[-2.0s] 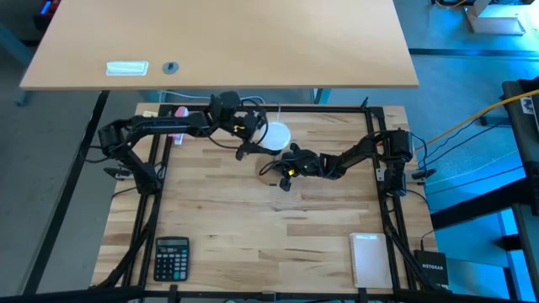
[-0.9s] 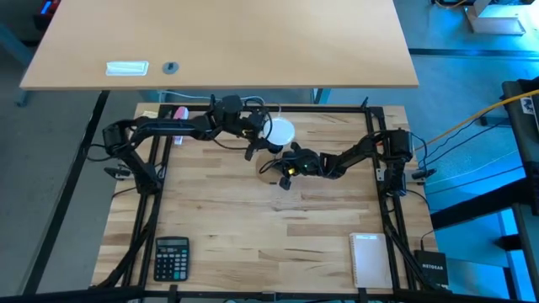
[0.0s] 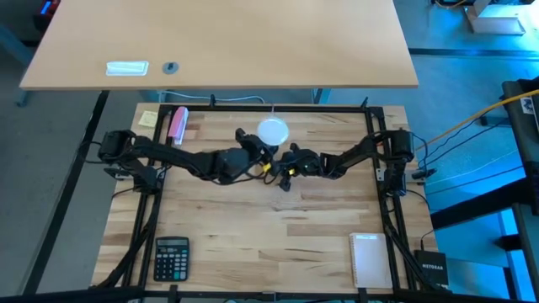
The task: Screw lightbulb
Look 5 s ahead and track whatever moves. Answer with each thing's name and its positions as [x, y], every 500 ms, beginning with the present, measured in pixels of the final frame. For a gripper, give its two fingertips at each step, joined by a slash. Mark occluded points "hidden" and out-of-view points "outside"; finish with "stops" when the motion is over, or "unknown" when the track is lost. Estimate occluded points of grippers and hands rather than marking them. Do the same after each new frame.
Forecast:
white light bulb: [273, 132] [280, 141] [283, 144] [280, 145] [271, 139] [272, 135] [272, 135] [272, 135] [272, 136] [271, 136] [273, 129]
robot's left gripper: [272, 133]/[278, 138] [279, 143]/[284, 150] [283, 150]/[287, 157] [281, 147]/[287, 158] [268, 144]/[276, 159] [255, 142]/[261, 158] [258, 129]/[258, 143] [273, 134]/[267, 147] [278, 143]/[270, 157] [277, 143]/[272, 154] [279, 140]/[277, 146]

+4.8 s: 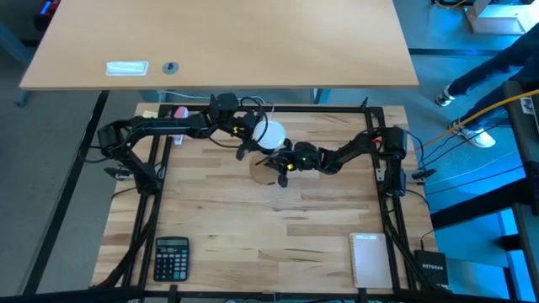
white light bulb: [269, 136] [278, 120] [268, 113] [235, 141] [215, 176] [208, 190] [203, 198] stops
robot's left gripper: [277, 144]/[273, 152] [280, 127]/[282, 133] [270, 115]/[275, 121] [233, 145]/[237, 151] [212, 179]/[217, 183] [190, 206]/[196, 210] [190, 200]/[199, 205] [188, 189]/[200, 195] [191, 155]/[201, 163] [208, 135]/[216, 144] [232, 131]/[235, 144]
robot's right gripper: [266, 161]/[266, 160] [268, 152]/[268, 151] [267, 154]/[267, 153] [265, 160]/[268, 153] [266, 164]/[269, 157] [266, 164]/[268, 156] [266, 164]/[269, 157] [266, 164]/[269, 157] [273, 167]/[275, 159] [293, 160]/[297, 146] [326, 143]/[329, 134]

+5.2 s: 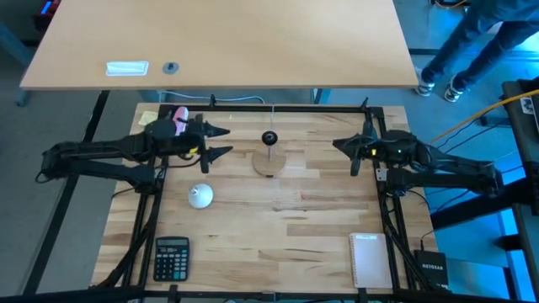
robot's left gripper: [231, 133]/[234, 147] [226, 145]/[229, 158] [224, 154]/[224, 169] [211, 157]/[211, 172] [208, 160]/[208, 174] stops
robot's right gripper: [332, 144]/[333, 141] [332, 151]/[333, 148] [335, 155]/[336, 152] [336, 156]/[337, 154] [335, 158]/[336, 156] [333, 157]/[334, 155] [332, 161]/[332, 159] stops

